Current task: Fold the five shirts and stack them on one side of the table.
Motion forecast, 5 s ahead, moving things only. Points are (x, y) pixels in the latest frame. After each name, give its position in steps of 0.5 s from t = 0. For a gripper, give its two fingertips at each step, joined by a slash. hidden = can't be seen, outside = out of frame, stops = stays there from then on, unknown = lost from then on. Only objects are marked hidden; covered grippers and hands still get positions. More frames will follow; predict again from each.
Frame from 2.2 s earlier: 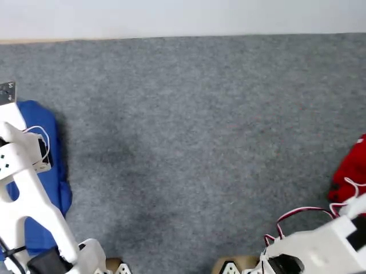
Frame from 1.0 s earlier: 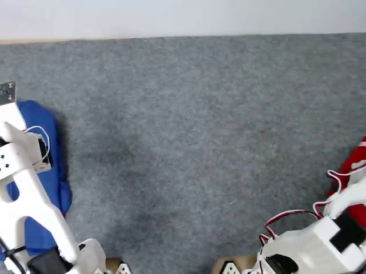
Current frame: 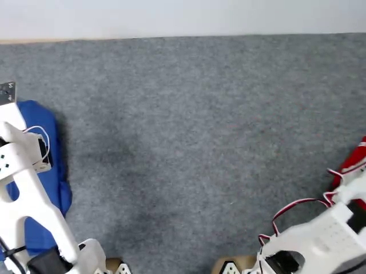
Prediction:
right gripper: outside outside outside (355, 168)/(362, 174) (357, 167)/(364, 173) (359, 167)/(365, 172) (360, 168)/(365, 173) (360, 167)/(365, 173) (357, 165)/(363, 172) (353, 164)/(361, 170) (348, 160)/(357, 167)

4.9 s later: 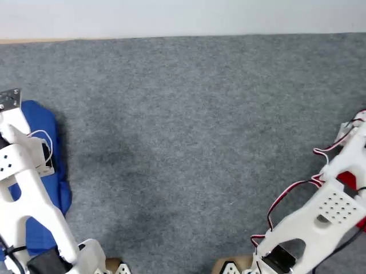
blue printed shirt: (33, 176) (33, 176) (33, 176) (33, 176) (33, 176) (33, 176) (34, 175) (55, 178) (81, 182) (89, 185) (92, 182)
left gripper: (37, 182)/(45, 180) (37, 182)/(45, 180) (37, 182)/(45, 180) (25, 188)/(37, 183) (13, 193)/(28, 187) (12, 200)/(28, 193) (19, 188)/(26, 184) (65, 184)/(70, 183) (120, 183)/(125, 185) (143, 189)/(148, 192) (140, 170)/(161, 182)
right gripper: (350, 163)/(359, 170) (343, 146)/(355, 152) (314, 146)/(328, 151) (311, 162)/(322, 166) (307, 178)/(316, 181) (307, 181)/(315, 184) stops

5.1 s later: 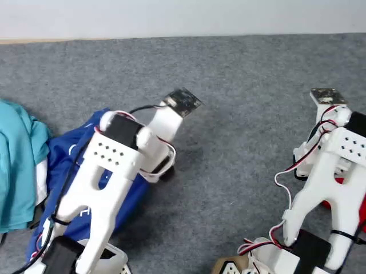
blue printed shirt: (93, 182) (93, 180) (94, 184) (100, 180) (144, 143) (129, 159) (87, 178) (75, 185) (71, 190) stops
left gripper: (138, 166)/(164, 179) (126, 160)/(152, 177) (127, 157)/(138, 164) (128, 107)/(140, 110) (108, 75)/(125, 75) (70, 85)/(85, 85) (13, 140)/(21, 140) (1, 170)/(10, 166) (8, 147)/(34, 143) (73, 148)/(102, 153) (116, 159)/(142, 166)
right gripper: (307, 181)/(315, 184) (314, 186)/(322, 188) (314, 186)/(322, 188) (314, 186)/(322, 188) (314, 186)/(322, 188) (314, 186)/(322, 188) (308, 182)/(316, 184) (307, 182)/(315, 183) (307, 182)/(315, 183) (305, 185)/(313, 186) (304, 186)/(312, 187)

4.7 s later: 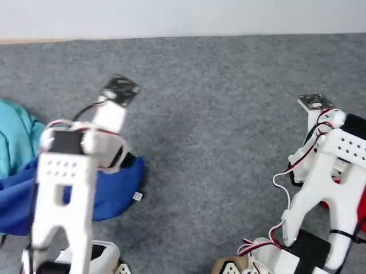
blue printed shirt: (70, 191) (70, 191) (70, 191) (68, 190) (88, 172) (111, 160) (125, 159) (140, 158) (142, 158) (140, 156) (140, 155)
left gripper: (104, 152)/(133, 161) (122, 163)/(146, 169) (128, 170)/(141, 174) (131, 162)/(137, 165) (140, 126)/(146, 128) (138, 106)/(144, 108) (126, 108)/(132, 110) (114, 109)/(120, 111) (83, 128)/(89, 128) (54, 144)/(61, 144) (48, 151)/(54, 150)
right gripper: (304, 186)/(312, 187) (304, 186)/(312, 187) (304, 186)/(312, 187) (304, 186)/(312, 187) (304, 186)/(312, 187) (298, 185)/(306, 186) (289, 184)/(296, 184) (279, 183)/(286, 182) (243, 183)/(250, 178) (200, 185)/(208, 176) (182, 188)/(190, 177)

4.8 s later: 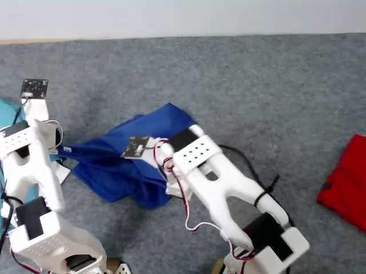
blue printed shirt: (140, 155) (140, 155) (140, 155) (140, 157) (139, 160) (139, 160) (139, 160) (141, 158) (149, 145) (170, 116) (178, 111)
left gripper: (48, 150)/(54, 149) (48, 152)/(55, 152) (49, 155)/(55, 155) (57, 155)/(63, 155) (65, 154)/(71, 155) (68, 152)/(74, 153) (68, 152)/(74, 153) (71, 144)/(77, 145) (75, 105)/(83, 106) (48, 45)/(59, 45) (40, 60)/(54, 60)
right gripper: (183, 191)/(192, 179) (181, 183)/(187, 174) (178, 175)/(183, 170) (188, 171)/(194, 165) (198, 166)/(204, 161) (196, 168)/(207, 157) (198, 170)/(205, 163) (210, 156)/(215, 152) (246, 105)/(252, 100) (298, 73)/(307, 66) (324, 59)/(336, 51)

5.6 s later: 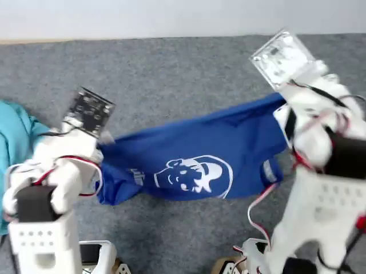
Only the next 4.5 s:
blue printed shirt: (200, 160) (195, 166) (190, 173) (189, 174) (189, 174) (189, 174) (190, 172) (191, 170) (192, 167) (194, 164)
left gripper: (79, 150)/(87, 153) (72, 158)/(90, 164) (65, 167)/(92, 176) (95, 196)/(117, 212) (117, 209)/(132, 227) (123, 215)/(134, 227) (125, 209)/(134, 218) (126, 201)/(133, 207) (127, 192)/(132, 197) (116, 170)/(122, 175)
right gripper: (292, 101)/(299, 95) (284, 113)/(291, 107) (277, 124)/(283, 119) (276, 127)/(281, 122) (275, 128)/(281, 123) (275, 128)/(281, 123) (276, 127)/(281, 122) (277, 125)/(282, 120) (277, 124)/(283, 119) (281, 119)/(287, 114)

